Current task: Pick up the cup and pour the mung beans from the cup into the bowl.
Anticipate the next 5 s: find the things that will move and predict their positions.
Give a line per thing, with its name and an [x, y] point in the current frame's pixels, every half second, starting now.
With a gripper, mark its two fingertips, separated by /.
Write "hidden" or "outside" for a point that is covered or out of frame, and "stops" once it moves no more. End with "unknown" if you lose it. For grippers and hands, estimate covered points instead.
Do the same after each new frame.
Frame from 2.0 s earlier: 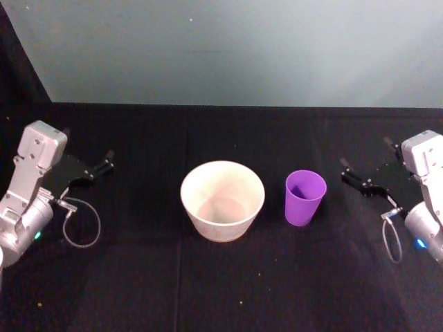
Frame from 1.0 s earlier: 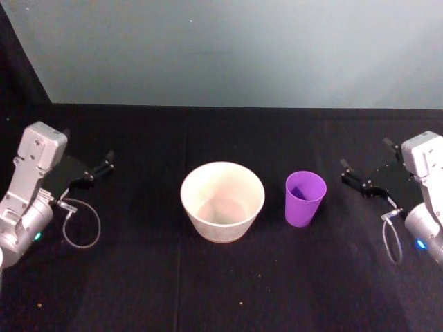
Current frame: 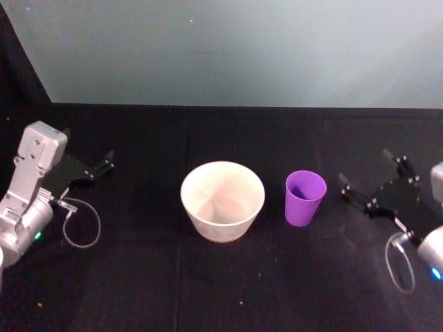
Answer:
purple cup: [304, 198] [304, 198] [304, 198] [304, 198] [303, 197] [306, 198] [308, 194] [329, 146] [340, 113] [339, 105] [338, 105]
robot's right gripper: [341, 177]/[383, 153] [323, 214]/[360, 189] [299, 207]/[332, 183] [287, 199]/[318, 177] [280, 195]/[311, 172] [282, 193]/[309, 173] [286, 187]/[310, 169] [305, 137]/[333, 118] [314, 98]/[344, 78] stops

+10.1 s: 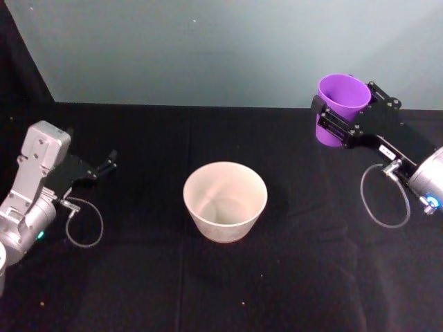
purple cup: [341, 109] [340, 109] [338, 109] [325, 110] [311, 113] [296, 115] [277, 133] [276, 142] [279, 149] [273, 150] [271, 149]
green mung beans: hidden hidden hidden hidden hidden hidden [287, 141] hidden hidden [261, 163] [248, 177]
robot's right gripper: [314, 98]/[344, 79] [314, 98]/[344, 79] [314, 98]/[344, 79] [314, 98]/[344, 79] [304, 92]/[334, 71] [274, 118]/[299, 93] [261, 149]/[277, 116] [260, 160]/[268, 126] [259, 163]/[260, 131] [255, 166]/[249, 137] [254, 166]/[244, 140]

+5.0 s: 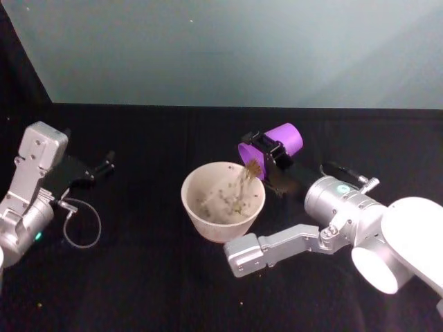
purple cup: [271, 149] [269, 142] [274, 135] [284, 132] [305, 145] [318, 169] [318, 183] [318, 194] [317, 196] stops
green mung beans: [248, 177] [226, 203] [224, 209] stops
robot's right gripper: [254, 166]/[244, 140] [255, 158]/[242, 135] [260, 149]/[242, 131] [262, 149]/[257, 122] [284, 156]/[305, 123] [294, 172]/[319, 148] [297, 183]/[321, 162] [298, 189]/[322, 169] [296, 187]/[320, 168] [293, 192]/[324, 166] [295, 186]/[327, 158]

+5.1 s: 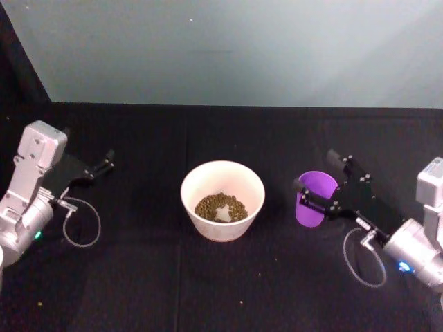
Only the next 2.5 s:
robot's right gripper: [296, 182]/[329, 154] [331, 154]/[374, 131] [384, 158]/[433, 146] [389, 159]/[438, 148] stops

